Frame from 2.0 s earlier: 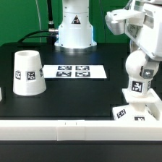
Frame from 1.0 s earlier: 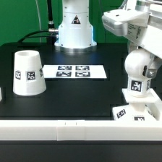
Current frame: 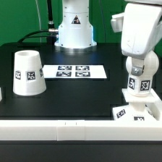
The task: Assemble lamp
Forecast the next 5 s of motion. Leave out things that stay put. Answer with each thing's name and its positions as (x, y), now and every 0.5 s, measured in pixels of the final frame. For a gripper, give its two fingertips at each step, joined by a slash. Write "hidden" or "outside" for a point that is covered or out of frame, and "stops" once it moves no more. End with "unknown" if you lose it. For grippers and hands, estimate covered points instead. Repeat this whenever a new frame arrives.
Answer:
gripper: (138, 73)/(145, 64) (136, 71)/(151, 65) (129, 71)/(155, 67) (128, 70)/(159, 69) (128, 69)/(160, 71) (130, 68)/(155, 72) (136, 68)/(152, 74) (137, 66)/(154, 73) (134, 57)/outside (130, 57)/outside (107, 54)/(142, 50)

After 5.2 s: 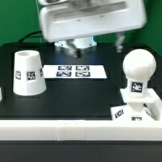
white lamp shade: (29, 73) (29, 73) (29, 73) (29, 73) (29, 73) (30, 73) (32, 73) (31, 71) (40, 70) (71, 55) (88, 40)
gripper: (82, 56)/(114, 52) (58, 53)/(89, 49) (53, 51)/(82, 48) (38, 51)/(65, 47) (32, 54)/(59, 50) (31, 60)/(58, 56) (36, 61)/(52, 58) (40, 60)/(42, 59) (47, 59)/(49, 59) (82, 41)/(84, 40) (100, 24)/(103, 24)

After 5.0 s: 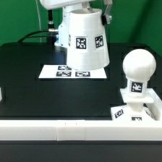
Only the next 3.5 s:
white lamp shade: (88, 40) (92, 38) (121, 20) (130, 41) (139, 63) (136, 70) (130, 75) (130, 75)
white lamp base: (134, 110) (134, 110) (134, 110) (135, 109) (135, 108) (131, 107) (127, 107) (127, 107)
gripper: (100, 24)/(103, 24) (106, 21)/(108, 21) outside outside (160, 50)/outside (151, 50)/(159, 49) (126, 34)/(161, 30) (133, 23)/outside

